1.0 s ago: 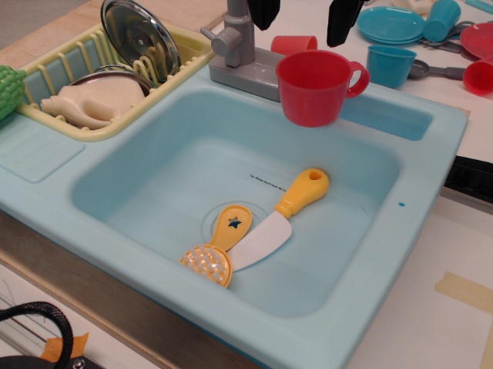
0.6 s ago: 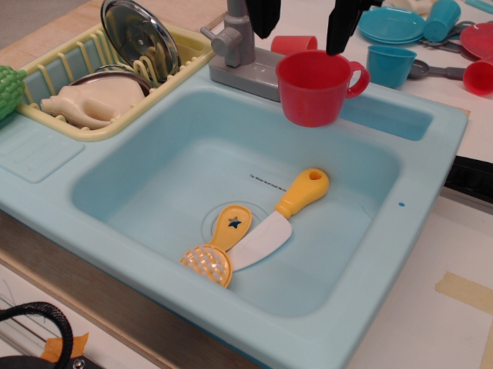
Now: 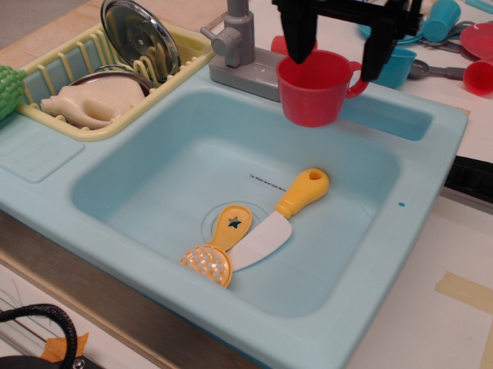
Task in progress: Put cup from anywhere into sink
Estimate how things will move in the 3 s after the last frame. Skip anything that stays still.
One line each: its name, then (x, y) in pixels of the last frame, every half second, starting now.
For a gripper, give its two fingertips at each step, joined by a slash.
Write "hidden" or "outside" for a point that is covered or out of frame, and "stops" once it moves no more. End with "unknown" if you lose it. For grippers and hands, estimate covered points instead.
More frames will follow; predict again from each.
red cup with handle: (317, 87) (317, 87) (317, 89) (305, 96) (273, 107) (230, 134) (213, 168)
black robot gripper: (299, 62)/(369, 80) (305, 89)/(372, 109) (317, 113)/(364, 131) (324, 120)/(341, 128) (296, 129)/(310, 137) (248, 148)/(266, 156) (212, 150)/(250, 157)

